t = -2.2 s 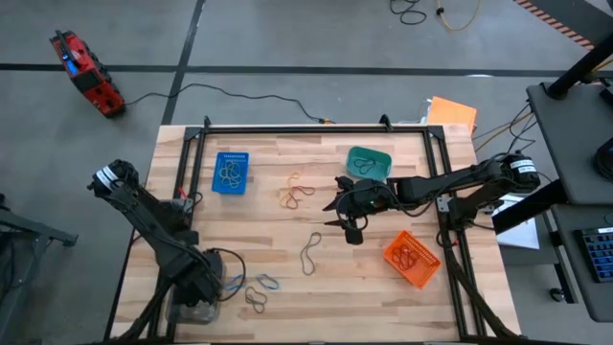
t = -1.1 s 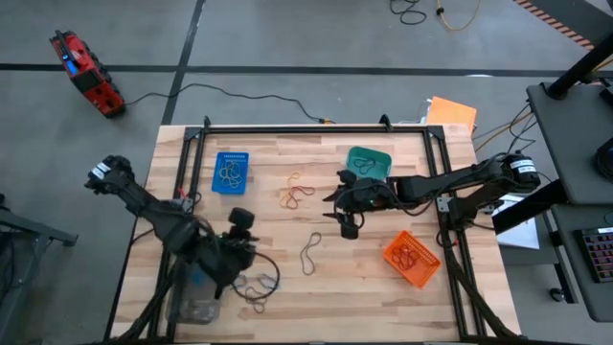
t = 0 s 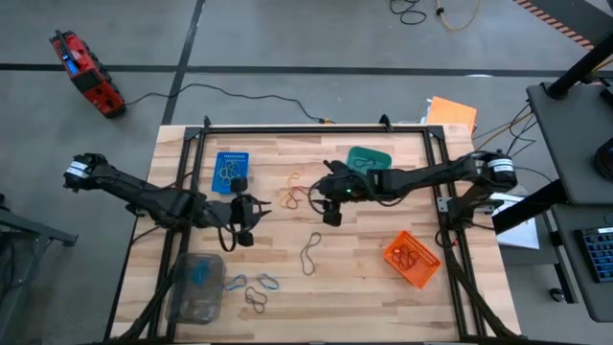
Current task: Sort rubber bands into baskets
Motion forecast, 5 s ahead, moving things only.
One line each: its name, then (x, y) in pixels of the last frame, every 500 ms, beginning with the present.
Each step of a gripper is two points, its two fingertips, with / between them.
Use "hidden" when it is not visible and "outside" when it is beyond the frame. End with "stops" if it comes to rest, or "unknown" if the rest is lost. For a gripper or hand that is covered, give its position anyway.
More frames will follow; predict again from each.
red rubber band: (300, 196) (300, 196) (300, 196) (300, 196) (299, 196) (300, 198) (309, 204) (321, 213) hidden hidden hidden
robot's right gripper: (313, 201)/(314, 190) (312, 205)/(314, 195) (303, 196)/(305, 186) (297, 194)/(300, 185) (299, 193)/(299, 192) (298, 195)/(298, 195) (307, 205)/(307, 205) (327, 218)/(327, 218) (353, 238)/(353, 238) (387, 244)/(387, 244) (421, 240)/(421, 240)

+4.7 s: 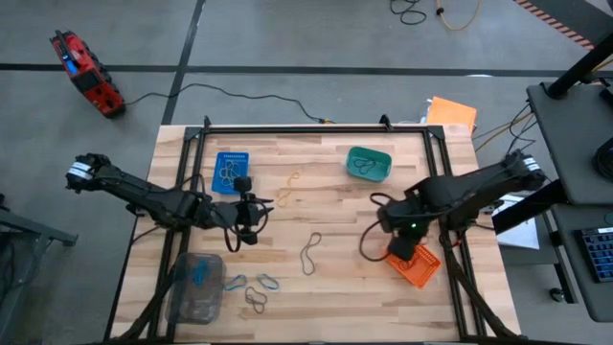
robot's right gripper: (408, 241)/(408, 241) (422, 241)/(422, 241) (407, 250)/(407, 250) (406, 251)/(408, 248) (375, 235)/(378, 227) (319, 221)/(319, 214) (320, 215)/(320, 209) (322, 210)/(322, 206) (329, 206)/(329, 203) (323, 177)/(324, 174) (325, 177)/(326, 175)

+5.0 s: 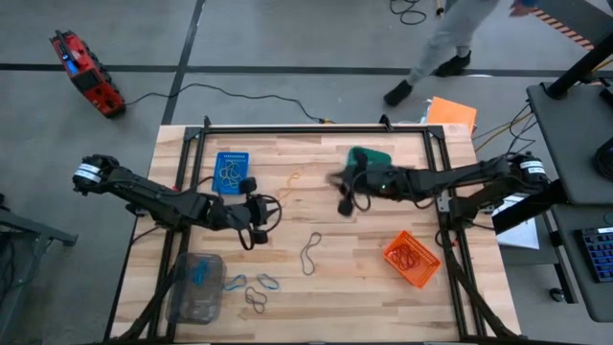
robot's left gripper: (278, 202)/(279, 207) (274, 194)/(276, 199) (279, 190)/(281, 194) (288, 186)/(290, 190) (288, 187)/(294, 195) (286, 187)/(289, 192) (287, 190)/(287, 190) (275, 176)/(275, 176) (251, 161)/(251, 161) (226, 153)/(226, 153) (233, 163)/(233, 164)
robot's right gripper: (325, 177)/(326, 175) (330, 198)/(331, 196) stops

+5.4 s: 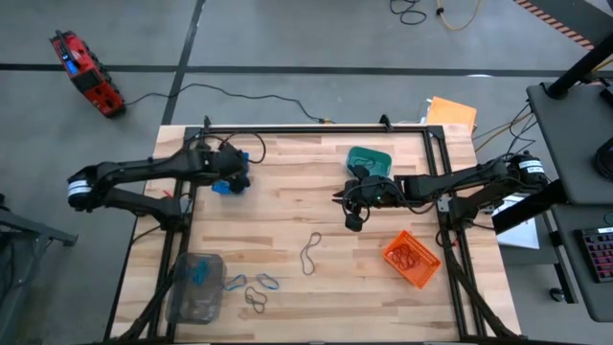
gray rubber band: (310, 253) (310, 253) (310, 253) (310, 253) (310, 253) (310, 253) (310, 253) (310, 253) (310, 252) (309, 244) (307, 230)
robot's left gripper: (228, 164)/(228, 164) (231, 178)/(231, 178) (228, 170)/(231, 173) (241, 172)/(246, 178) (268, 209)/(270, 218) stops
robot's right gripper: (332, 200)/(333, 197) (332, 200)/(333, 197) (332, 200)/(333, 197) (332, 200)/(333, 197) (331, 199)/(332, 197) (319, 220)/(319, 217) (309, 245)/(307, 239) (310, 251)/(307, 244) (309, 247)/(308, 245) (306, 245)/(306, 245) (306, 227)/(306, 227)

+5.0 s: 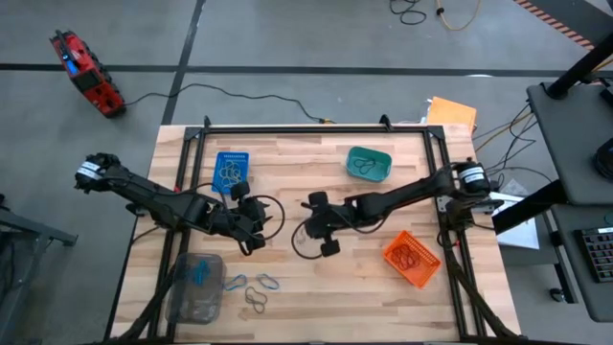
gray rubber band: (307, 230) hidden hidden hidden hidden (367, 166) hidden (365, 166) stops
robot's left gripper: (269, 207)/(272, 215) (270, 207)/(272, 216) (270, 207)/(273, 216) (270, 207)/(273, 216) (270, 207)/(273, 216) (271, 207)/(273, 216) (269, 235)/(269, 244) (259, 261)/(259, 269) (262, 273)/(261, 281) (263, 273)/(263, 275) (264, 274)/(264, 274)
robot's right gripper: (306, 227)/(306, 227) (328, 183)/(328, 183) (359, 148)/(359, 148) (364, 149)/(364, 149) (363, 150)/(363, 150) (358, 158)/(361, 154) (339, 199)/(340, 194) (336, 220)/(337, 214) stops

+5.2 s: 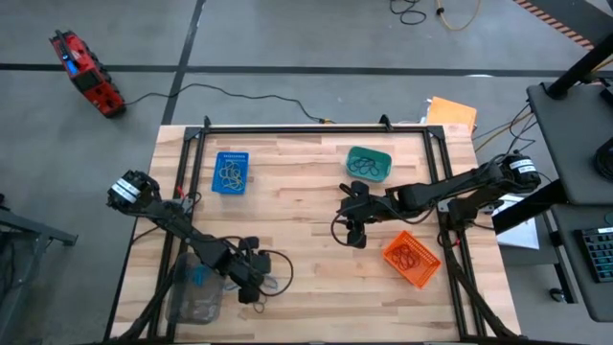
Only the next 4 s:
blue rubber band: (267, 282) (268, 281) (268, 279) (271, 273) (266, 267) (235, 266) hidden hidden hidden
robot's left gripper: (264, 273)/(264, 273) (266, 270)/(266, 270) (268, 268)/(268, 268) (269, 264)/(269, 264) (268, 260)/(268, 260) (241, 272)/(241, 272) (191, 279)/(191, 279) (188, 282)/(189, 284) (192, 282)/(195, 290)

